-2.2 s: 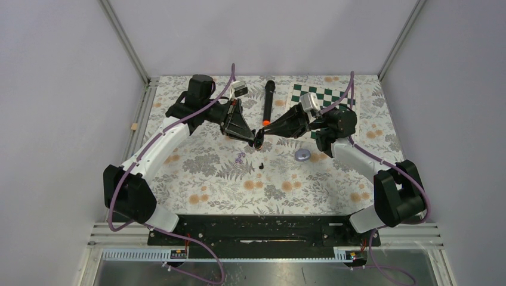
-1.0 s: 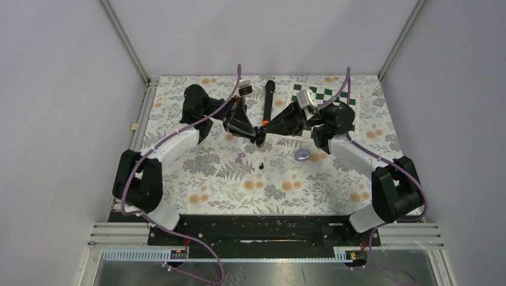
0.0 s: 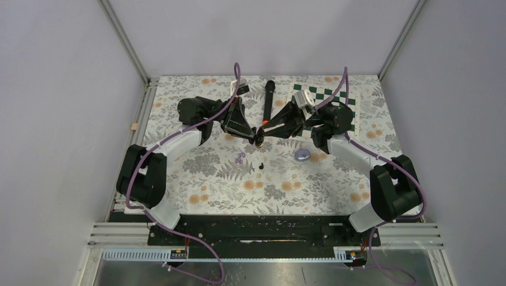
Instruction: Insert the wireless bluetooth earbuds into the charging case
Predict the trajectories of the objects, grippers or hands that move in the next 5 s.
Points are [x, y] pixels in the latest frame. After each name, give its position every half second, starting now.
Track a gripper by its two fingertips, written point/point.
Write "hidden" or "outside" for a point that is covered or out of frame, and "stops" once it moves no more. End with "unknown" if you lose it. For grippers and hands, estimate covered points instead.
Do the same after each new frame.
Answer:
robot's left gripper: [256, 137]/[255, 135] [256, 137]/[255, 134] [256, 133]/[255, 130] [255, 127]/[254, 125] [255, 134]/[254, 131] stops
robot's right gripper: [262, 134]/[260, 128] [264, 134]/[261, 125] [270, 136]/[266, 120] [275, 124]/[276, 114] [284, 137]/[295, 133] [275, 144]/[288, 141] [270, 132]/[283, 129] [262, 133]/[273, 130] [260, 132]/[269, 129] stops

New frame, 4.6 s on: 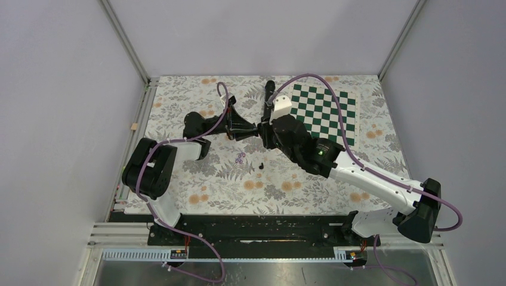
black charging case: [259, 130] [259, 131] [259, 131] [259, 133] [258, 135] [255, 135] [253, 139] stops
robot's left gripper: [258, 131]/[257, 128] [257, 131]/[257, 128] [257, 132]/[256, 129] [257, 133]/[256, 130] [256, 137]/[256, 134] [252, 141]/[253, 139] stops
robot's right gripper: [261, 130]/[267, 128] [259, 129]/[266, 127] [261, 129]/[265, 128] [262, 128]/[266, 126] [264, 117]/[268, 116] [261, 125]/[265, 124] [260, 130]/[263, 130] [257, 137]/[260, 137] [256, 140]/[259, 139] stops

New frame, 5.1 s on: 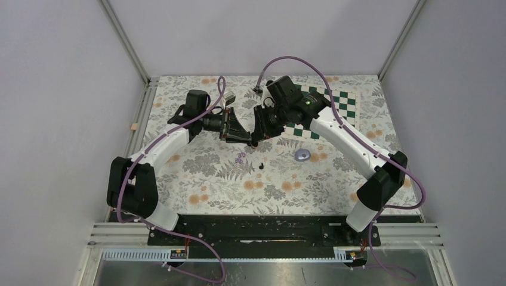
black charging case: [253, 140] [253, 140] [253, 140] [253, 142] [252, 143] [251, 144] [235, 140] [230, 139] [230, 139] [230, 139] [234, 143]
robot's left gripper: [251, 141]/[252, 139] [251, 141]/[252, 139] [251, 141]/[252, 139] [251, 142]/[252, 140] [250, 143]/[251, 141] [249, 144]/[250, 143] [228, 139]/[229, 136] [228, 139]/[229, 136] [228, 140]/[229, 137] [228, 140]/[229, 137] [232, 144]/[233, 142]
robot's right gripper: [254, 141]/[257, 140] [254, 140]/[256, 140] [256, 139]/[257, 139] [256, 138]/[258, 137] [260, 137]/[267, 135] [271, 136]/[291, 132] [268, 167]/[282, 164] [258, 164]/[269, 162] [259, 165]/[266, 164] [262, 166]/[266, 165] [266, 156]/[270, 154]

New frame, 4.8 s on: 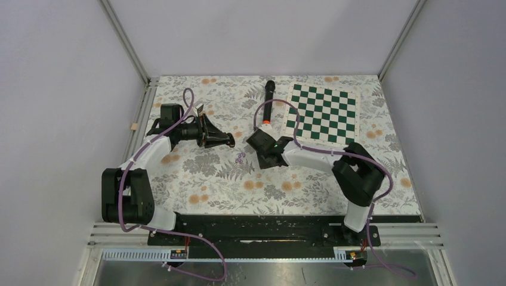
black charging case: [230, 140] [241, 143] [248, 141] [246, 144] [234, 148] stops
robot's left gripper: [228, 141]/[229, 138] [240, 146]/[242, 143] [247, 141]/[248, 138] [248, 141]/[250, 138] [230, 147]/[231, 143] stops
robot's right gripper: [264, 164]/[268, 163] [270, 151]/[274, 148] [272, 155]/[275, 153] [260, 153]/[263, 151] [277, 180]/[280, 177] [267, 171]/[275, 163] [266, 168]/[276, 166] [263, 169]/[270, 171] [261, 168]/[267, 169] stops

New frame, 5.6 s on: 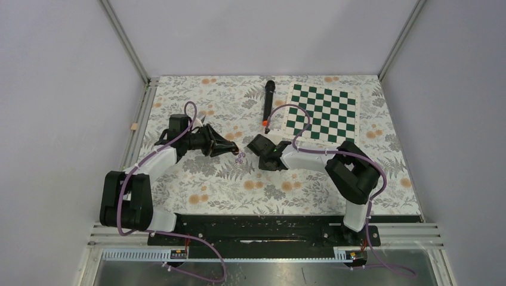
black charging case: [235, 149] [236, 153] [244, 154] [245, 148] stops
robot's left gripper: [232, 148]/[233, 145] [232, 152]/[234, 149] [242, 157]/[243, 155] [244, 149]/[246, 148] stops
robot's right gripper: [265, 165]/[268, 165] [266, 164]/[269, 164] [257, 168]/[260, 168] [253, 161]/[255, 163] [246, 150]/[248, 153] [248, 148]/[249, 150] [249, 148]/[250, 151] [249, 146]/[250, 149] stops

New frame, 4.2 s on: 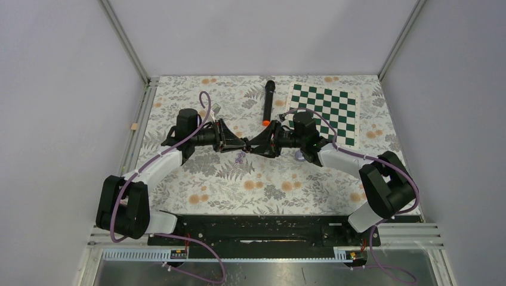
black charging case: [246, 145] [246, 145] [247, 152] [242, 151] [235, 151] [231, 152] [232, 154] stops
robot's left gripper: [245, 146]/[246, 144] [244, 146]/[246, 144] [245, 153]/[246, 151] [244, 153]/[246, 152] [232, 151]/[233, 148] [229, 151]/[230, 149] [229, 153]/[230, 151] stops
robot's right gripper: [248, 143]/[251, 150] [248, 142]/[251, 150] [250, 145]/[252, 153] [251, 148]/[254, 155] [272, 162]/[276, 163] [263, 164]/[270, 166] [252, 157]/[261, 160] [252, 159]/[258, 160] [253, 158]/[257, 159] [253, 157]/[257, 159] [259, 156]/[262, 156]

